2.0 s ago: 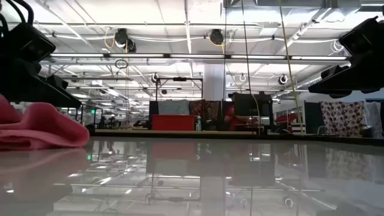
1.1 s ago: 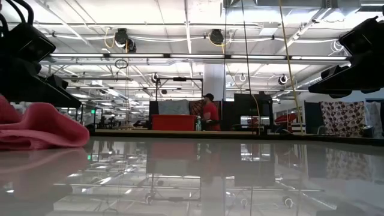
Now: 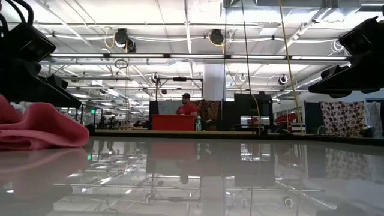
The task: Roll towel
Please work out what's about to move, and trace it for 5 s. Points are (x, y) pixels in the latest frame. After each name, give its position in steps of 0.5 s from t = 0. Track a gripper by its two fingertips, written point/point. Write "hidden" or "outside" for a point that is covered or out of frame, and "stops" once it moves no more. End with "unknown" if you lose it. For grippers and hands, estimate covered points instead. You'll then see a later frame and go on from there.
robot's right gripper: (318, 86)/(309, 90) (318, 86)/(309, 90) (318, 86)/(309, 90) (318, 86)/(309, 89) (315, 71)/(306, 78) outside/(299, 0) outside outside (51, 46)/(75, 59) (57, 104)/(81, 104) (73, 129)/(88, 127)

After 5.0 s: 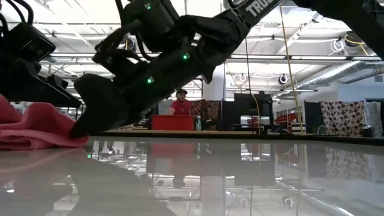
pink towel: (35, 128) (97, 109) (159, 90) (213, 77) (235, 88) (253, 96) (254, 97) (253, 98) (247, 103) (216, 114) (199, 122)
robot's left gripper: (80, 105)/(68, 102) (80, 105)/(68, 102) (83, 100)/(72, 96) (97, 44)/(89, 31) (129, 34)/(126, 22) (203, 80)/(201, 79) (200, 140)/(200, 151) (193, 154)/(193, 157) (189, 111)/(189, 112) (173, 32)/(173, 32) (163, 69)/(163, 69)
robot's right gripper: (73, 129)/(88, 127) (92, 131)/(92, 131) (150, 41)/(150, 41) outside (234, 11)/(234, 11) (244, 23)/(244, 23) (245, 23)/(245, 23) (245, 23)/(245, 23) (263, 32)/(263, 32) (295, 46)/(286, 48) (297, 82)/(272, 81)

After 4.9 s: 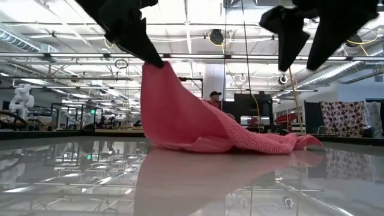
pink towel: (199, 121) (200, 124) (200, 124) (201, 124) (202, 124) (216, 115) (227, 85) (237, 84) (251, 110) (261, 137) (224, 147)
robot's left gripper: (163, 65)/(163, 65) (166, 74)/(166, 74) (166, 74)/(166, 74) (167, 73)/(167, 73) (168, 71)/(168, 71) (169, 67)/(169, 67) (172, 27)/(173, 27) outside (151, 59)/(151, 59) (132, 141)/(132, 141) (101, 142)/(100, 142)
robot's right gripper: (305, 72)/(280, 73) (261, 94)/(247, 94) (243, 130)/(236, 121) (248, 136)/(243, 131) (255, 149)/(251, 145) (260, 122)/(259, 122) (259, 5)/(259, 5) outside (325, 70)/(325, 70) outside outside/(339, 111)

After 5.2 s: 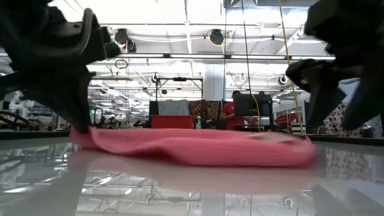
pink towel: (198, 147) (181, 147) (175, 149) (178, 149) (184, 148) (190, 148) (190, 148) (189, 146) (186, 138) (183, 130) (190, 107)
robot's left gripper: (91, 127)/(90, 127) (81, 102)/(67, 115) (119, 96)/(102, 110) (149, 134)/(143, 148) (160, 131)/(149, 147) (143, 96)/(136, 100) (115, 130)/(108, 135) (117, 131)/(111, 135) (106, 152)/(99, 160) (101, 146)/(100, 146) (120, 66)/(120, 65)
robot's right gripper: (337, 127)/(308, 125) (307, 138)/(288, 133) (286, 140)/(273, 135) (297, 144)/(284, 143) (343, 133)/(321, 140) (283, 106)/(269, 107) (251, 117)/(242, 117) (244, 147)/(235, 144) (248, 152)/(239, 149) (250, 151)/(250, 151) (262, 52)/(262, 52)

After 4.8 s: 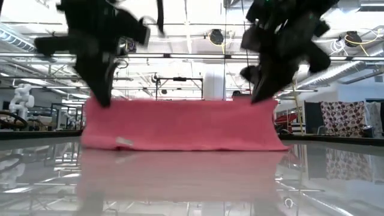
pink towel: (181, 125) (203, 81) (217, 94) (218, 138) (218, 145) (218, 145) (218, 145) (215, 146) (214, 146) (219, 146) (225, 145)
robot's left gripper: (106, 102)/(106, 102) (122, 10)/(122, 10) (133, 42)/(133, 42) (141, 100)/(136, 110) (206, 95)/(204, 101) (238, 109)/(244, 110) (240, 135)/(246, 140) (241, 143)/(247, 149) (239, 145)/(244, 152) stops
robot's right gripper: (254, 102)/(254, 102) outside (299, 49)/(299, 49) (280, 122)/(268, 119) (339, 79)/(299, 91) (353, 102)/(313, 108) (346, 144)/(307, 142) (316, 160)/(288, 154) (363, 169)/(330, 164) outside/(358, 146) outside

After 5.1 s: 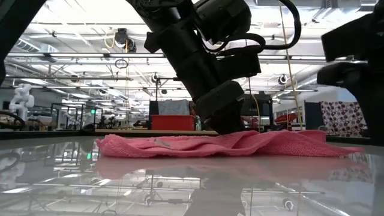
pink towel: (226, 145) (216, 145) (215, 146) (214, 146) (213, 146) (213, 146) (216, 146) (205, 138) (213, 128) (202, 136) (239, 133)
robot's left gripper: (237, 146)/(242, 154) (258, 113)/(262, 117) (202, 120)/(197, 127) (144, 114)/(127, 123) (118, 134)/(97, 147) (108, 137)/(96, 143) (99, 139)/(99, 139) (126, 85)/(126, 85) (103, 86)/(103, 86) (113, 88)/(113, 88) (90, 110)/(90, 110)
robot's right gripper: outside/(381, 142) (346, 113)/(323, 108) (333, 129)/(313, 122) (325, 146)/(313, 142) (331, 152)/(328, 151) (334, 152)/(334, 152) (336, 143)/(336, 143) (342, 123)/(342, 123) (343, 117)/(343, 117) (369, 113)/(369, 113) outside

